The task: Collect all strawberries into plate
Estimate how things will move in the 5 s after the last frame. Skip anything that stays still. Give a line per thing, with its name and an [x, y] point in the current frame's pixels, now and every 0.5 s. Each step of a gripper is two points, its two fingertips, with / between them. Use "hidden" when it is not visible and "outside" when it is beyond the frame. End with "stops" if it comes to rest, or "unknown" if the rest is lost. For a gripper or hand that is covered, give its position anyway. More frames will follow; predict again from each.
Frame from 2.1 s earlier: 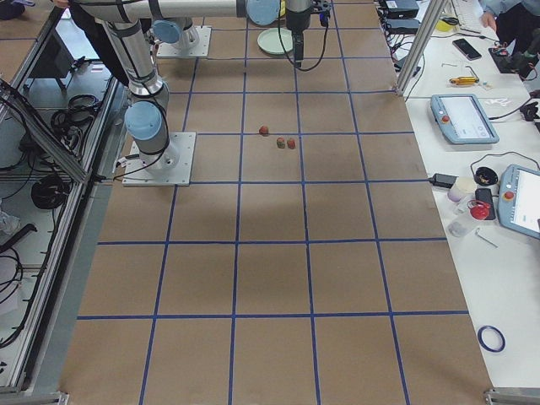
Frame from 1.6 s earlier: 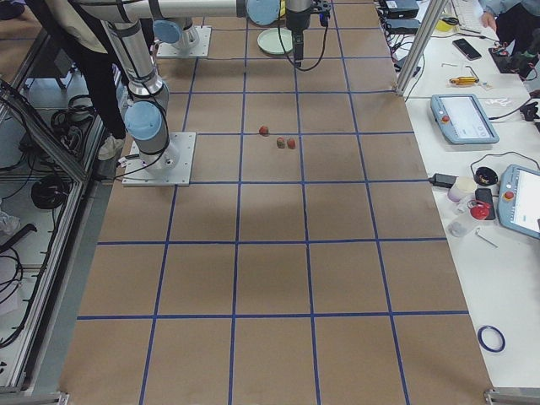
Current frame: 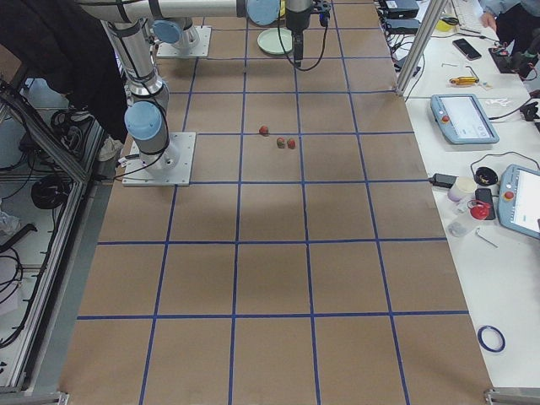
red strawberry: [264, 131] [264, 131] [264, 131] [264, 131] [264, 131] [264, 131] [264, 131] [264, 131] [270, 119] [277, 106] [284, 88]
robot's right gripper: [296, 50]/[298, 66] [293, 55]/[294, 72] [277, 78]/[278, 94] [270, 98]/[271, 113] [264, 115]/[264, 129] [261, 119]/[261, 133] [261, 122]/[261, 135] [261, 125]/[261, 136] [262, 128]/[262, 133] [273, 117]/[273, 122] [283, 85]/[283, 91]

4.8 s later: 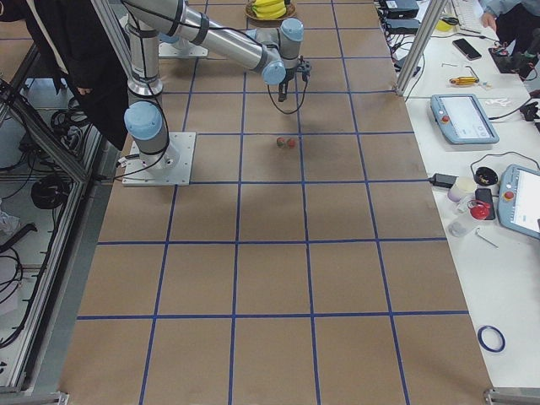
red strawberry: [281, 98] [284, 82] [280, 81] [280, 82] [280, 82] [280, 83] hidden hidden hidden hidden hidden
robot's right gripper: [280, 97]/[280, 102] [285, 73]/[284, 78] [279, 76]/[278, 81] [279, 70]/[276, 84] [288, 81]/[284, 94] [297, 100]/[294, 114] [295, 125]/[296, 141] [293, 131]/[294, 148] [290, 135]/[290, 149] [291, 140]/[291, 149] [294, 141]/[294, 147]

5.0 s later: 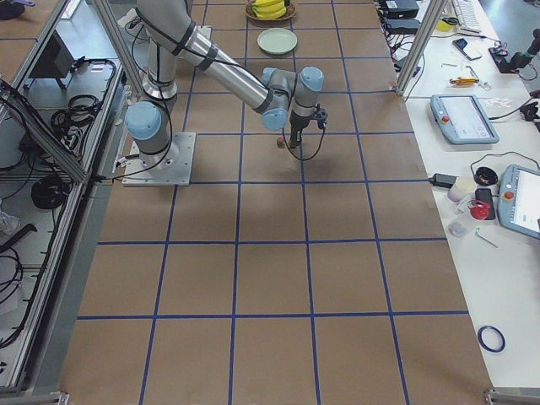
red strawberry: [292, 143] [291, 111] [290, 79] [279, 77] [268, 75] [265, 75] [265, 76] hidden hidden hidden hidden
robot's right gripper: [293, 142]/[293, 147] [306, 117]/[306, 122] [289, 75]/[288, 80] [269, 62]/[268, 67] [265, 71]/[264, 77] [269, 64]/[266, 77] [277, 75]/[272, 87] [283, 100]/[280, 113] [282, 128]/[282, 143] [283, 133]/[284, 149] [279, 136]/[281, 150]

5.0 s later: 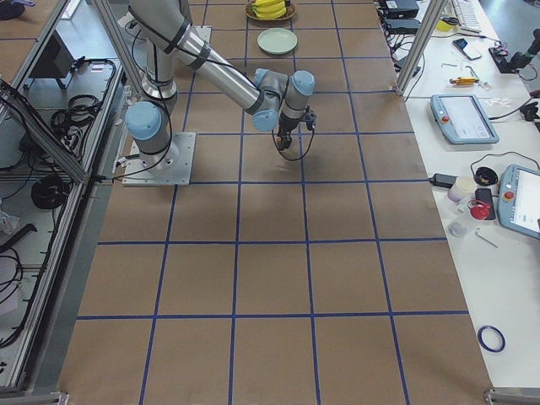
red strawberry with green top: [281, 143] [282, 141] [288, 113] [277, 88] [267, 82] stops
robot's right gripper: [280, 136]/[281, 150] [281, 139]/[281, 146] [290, 111]/[290, 118] [276, 77]/[274, 84] [265, 77]/[264, 84] [267, 73]/[264, 87] [282, 72]/[278, 86] [291, 74]/[288, 89] [288, 58]/[287, 73] [297, 47]/[296, 62] [297, 47]/[296, 62]

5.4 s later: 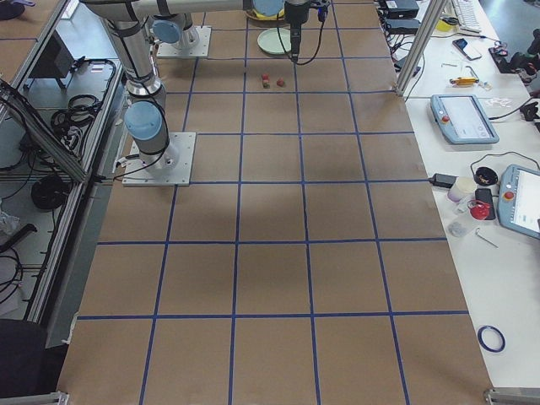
robot's left gripper: outside outside outside outside/[283, 3] [279, 22]/[281, 34] [278, 46]/[281, 57] [274, 61]/[278, 73] [265, 66]/[269, 78] stops

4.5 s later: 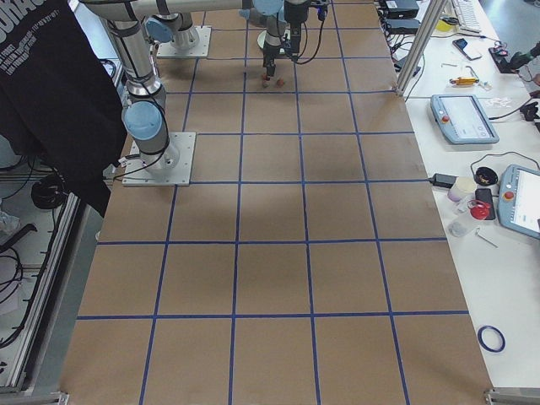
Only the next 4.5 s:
red strawberry: [265, 77] [266, 75] [267, 73] [269, 67] [276, 42] [273, 36] [270, 37] stops
robot's left gripper: [264, 67]/[267, 79] [263, 69]/[265, 80] [263, 73]/[264, 78] [268, 65]/[269, 70] [274, 40]/[275, 44] [273, 33]/[273, 37] [273, 31]/[274, 41] [288, 41]/[292, 51] [290, 64]/[295, 73] [283, 76]/[286, 87]

